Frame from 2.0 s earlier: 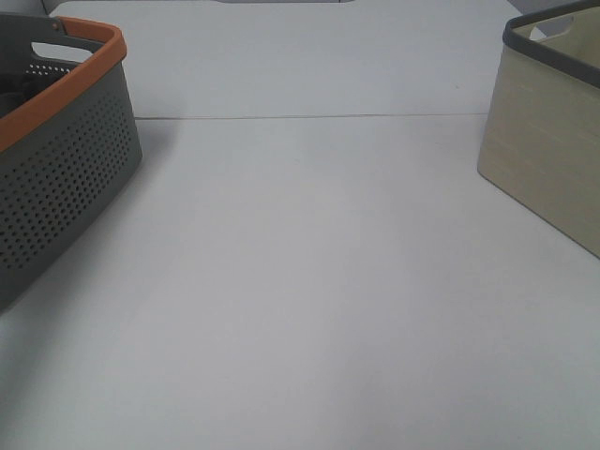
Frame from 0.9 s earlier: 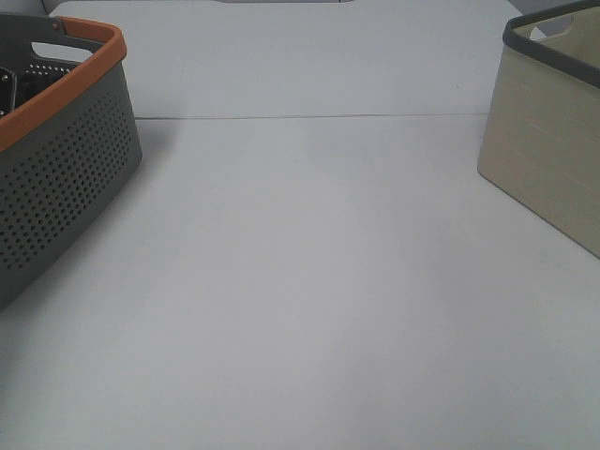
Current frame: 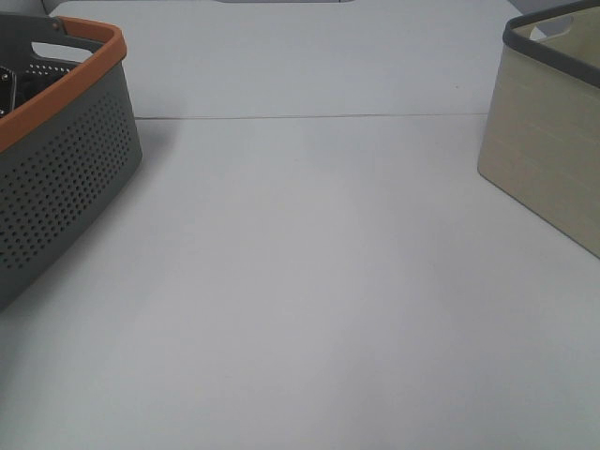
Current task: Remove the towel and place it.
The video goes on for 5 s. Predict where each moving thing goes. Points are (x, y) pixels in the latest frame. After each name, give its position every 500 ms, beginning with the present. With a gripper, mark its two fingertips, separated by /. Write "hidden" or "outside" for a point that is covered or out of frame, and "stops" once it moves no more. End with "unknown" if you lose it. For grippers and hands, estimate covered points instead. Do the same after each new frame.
dark navy towel: (13, 96) (13, 96) (12, 93) (7, 86) hidden hidden (75, 23) (210, 52) (301, 77) (330, 96) (337, 82)
right gripper: outside outside outside outside outside outside outside outside (549, 159)/(565, 123) (472, 135)/(507, 94) (365, 190)/(410, 150)

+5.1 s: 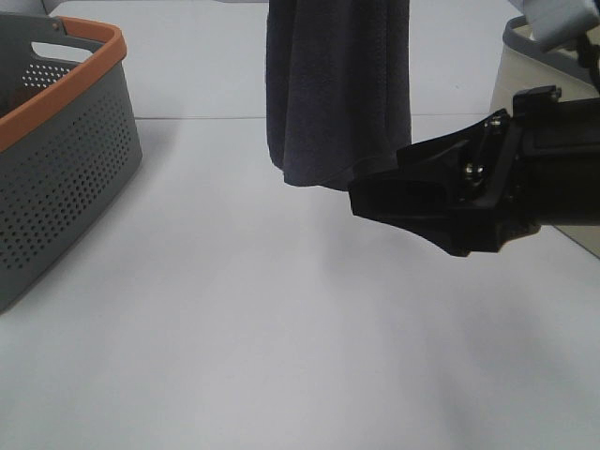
dark navy towel: (337, 80) (325, 89) (326, 92) (325, 92) (341, 99) (350, 101) (340, 92) (330, 62) (324, 50) (323, 54) (329, 57)
right gripper: (351, 198)/(397, 157) (328, 159)/(378, 122) (319, 148)/(353, 119) (330, 148)/(340, 133) (402, 128)/(403, 118) (457, 112)/(457, 101) outside outside outside outside outside

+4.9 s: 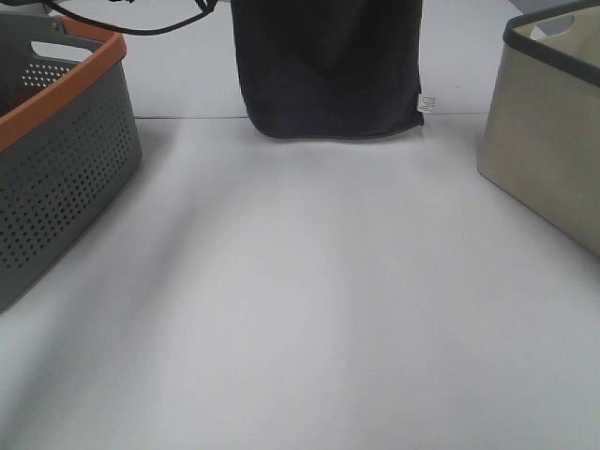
dark navy towel: (328, 54) (332, 65) (339, 124) (339, 171) (330, 201) (324, 214) (322, 230) stops
left gripper: outside (247, 42)/(253, 39) (244, 115)/(250, 114) (224, 180)/(232, 181) (195, 227)/(202, 228) (183, 254)/(191, 256) (170, 246)/(200, 270) (161, 189)/(213, 207) (155, 143)/(223, 153) outside outside
right gripper: outside (404, 29)/(410, 34) (414, 101)/(420, 105) (436, 167)/(444, 169) (451, 245)/(458, 247) (454, 263)/(462, 265) (435, 267)/(478, 261) (447, 205)/(508, 201) (459, 153)/(532, 152) outside outside

